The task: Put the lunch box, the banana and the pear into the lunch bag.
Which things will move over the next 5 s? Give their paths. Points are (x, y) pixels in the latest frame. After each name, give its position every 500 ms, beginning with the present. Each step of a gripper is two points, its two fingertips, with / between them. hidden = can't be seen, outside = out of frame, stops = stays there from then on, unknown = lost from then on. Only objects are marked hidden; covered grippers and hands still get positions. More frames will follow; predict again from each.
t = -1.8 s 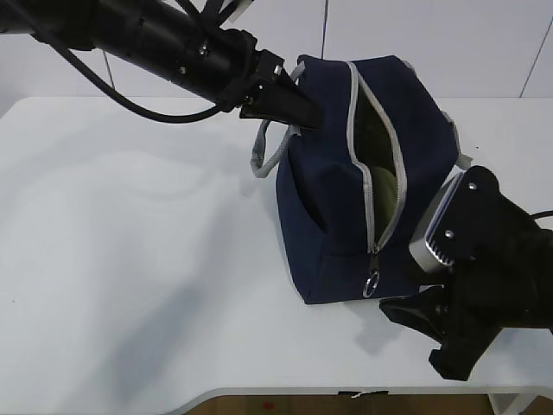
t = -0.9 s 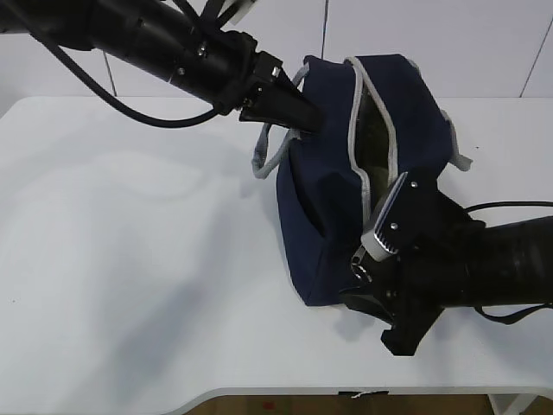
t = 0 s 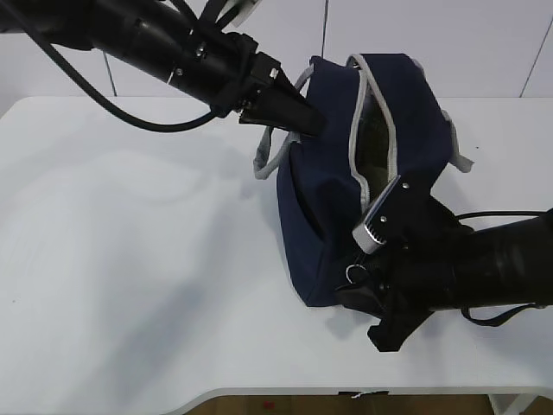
robot's left gripper: (323, 131)/(324, 131) (323, 132)/(324, 132) (323, 133)/(323, 133) (322, 134)/(322, 134) (321, 129)/(330, 127) (314, 130)/(340, 122) (254, 81)/(282, 89) (251, 135)/(280, 150) (285, 199)/(322, 219) (304, 220)/(340, 239) (310, 209)/(343, 228)
robot's right gripper: (336, 297)/(346, 280) (342, 294)/(352, 279) (346, 280)/(346, 280) (355, 273)/(355, 273) (358, 296)/(358, 296) stops

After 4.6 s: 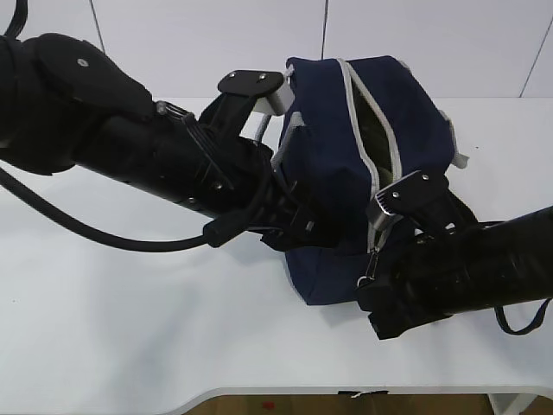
robot's left gripper: (307, 218)/(343, 237) (309, 207)/(342, 225) (321, 225)/(333, 231) (330, 225)/(331, 225) (330, 225)/(330, 225) (330, 225)/(330, 225) (329, 225)/(330, 225) (329, 225)/(329, 226) (330, 223)/(330, 223) (333, 229)/(334, 229) (335, 234)/(335, 234)
robot's right gripper: (356, 300)/(357, 300) (356, 300)/(357, 300) (356, 300)/(356, 300) (356, 300)/(357, 300) (368, 305)/(368, 305) (381, 300)/(381, 300) (388, 273)/(389, 273) (387, 244)/(388, 244) (396, 200)/(396, 200) (403, 163)/(403, 163) (389, 132)/(389, 132)

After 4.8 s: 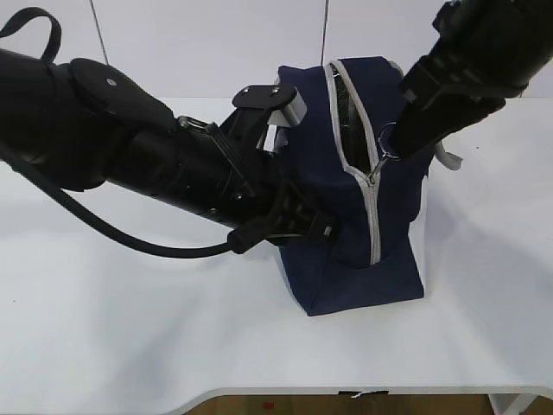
navy and white lunch bag: (351, 182) (349, 181) (347, 180) (346, 181) (346, 182) (347, 184) (349, 186) (350, 188) (347, 190) (341, 193) (336, 198)
robot's left gripper: (335, 234)/(335, 234) (335, 231)/(335, 231) (334, 228)/(334, 228) (331, 231)/(331, 231) (329, 235)/(329, 235) (330, 242)/(330, 242) (330, 245)/(330, 245) (332, 250)/(332, 250) (310, 258)/(310, 258) (289, 258)/(289, 258) (268, 264)/(268, 264)
robot's right gripper: (398, 143)/(398, 143) (376, 105)/(377, 104) (371, 92)/(371, 92) (372, 74)/(372, 74) (354, 37)/(354, 37) (347, 23)/(347, 23) (344, 31)/(344, 31) (344, 61)/(344, 61) (349, 44)/(349, 44) (351, 46)/(351, 46) (351, 58)/(351, 58)

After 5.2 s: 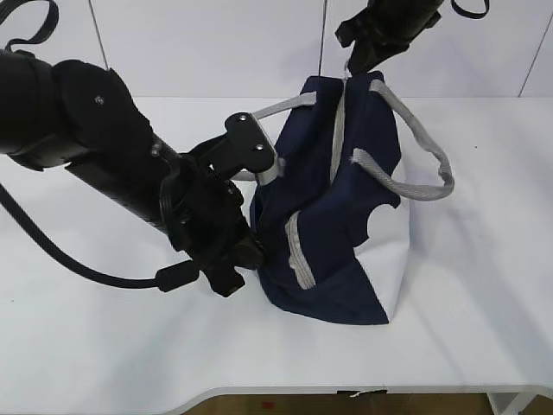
navy and white lunch bag: (334, 200) (327, 191) (317, 172) (313, 165) (308, 160) (305, 158) (307, 159) (308, 162) (284, 160) stops
robot's left gripper: (263, 265)/(263, 265) (235, 198)/(235, 198) (226, 126)/(226, 126) (223, 102)/(223, 102) (220, 87)/(220, 87) (220, 88)/(220, 88) (221, 93)/(221, 93) (213, 95)/(213, 95) (192, 93)/(192, 93) (179, 80)/(200, 111) (198, 33)/(219, 77)
robot's right gripper: (360, 70)/(361, 70) (400, 67)/(400, 67) (422, 108)/(422, 108) (438, 95)/(439, 94) (449, 96)/(449, 96) (448, 95)/(449, 95) (469, 97)/(470, 97) (457, 132)/(457, 133) (422, 139)/(423, 140) (413, 140)/(414, 140) (414, 140)/(414, 140)

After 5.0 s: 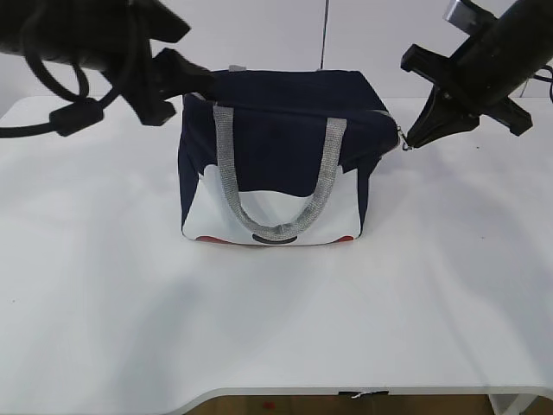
navy and white lunch bag: (281, 157) (279, 157) (277, 157) (277, 157) (277, 156) (277, 156) (276, 157) (268, 155) (263, 153) (261, 149) (259, 144)
robot's left gripper: (198, 33)/(219, 77) (331, 84)/(343, 125) (329, 117)/(333, 150) (329, 96)/(333, 127) (334, 92)/(339, 124) (330, 116)/(330, 121) (327, 116)/(328, 119) (301, 98)/(301, 101) (292, 89)/(292, 91) (292, 86)/(293, 88) (290, 80)/(290, 83)
robot's right gripper: (414, 140)/(414, 140) (413, 140)/(413, 140) (407, 138)/(407, 138) (407, 139)/(407, 139) (407, 139)/(407, 140) (407, 139)/(407, 140) (404, 157)/(404, 157) (405, 162)/(406, 162) (389, 173)/(389, 173) (385, 172)/(386, 172) (376, 180)/(399, 177)

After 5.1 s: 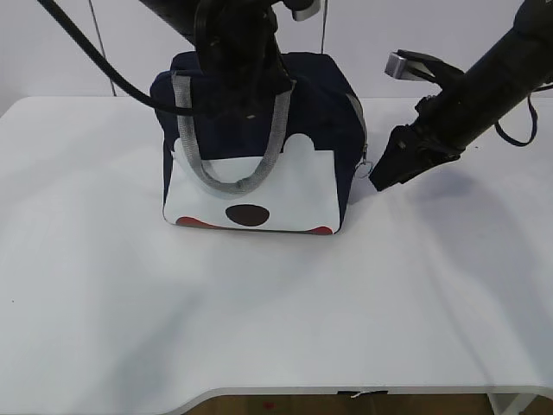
robot's left gripper: (290, 80)/(290, 83) (286, 88)/(287, 93) (266, 79)/(268, 119) (178, 42)/(178, 86) outside/(60, 6) outside outside outside stops
robot's right gripper: (376, 183)/(396, 176) (388, 181)/(396, 163) (388, 162)/(395, 144) (399, 142)/(407, 123) (426, 106)/(438, 84) (461, 56)/(487, 42) (547, 96)/outside outside outside stops

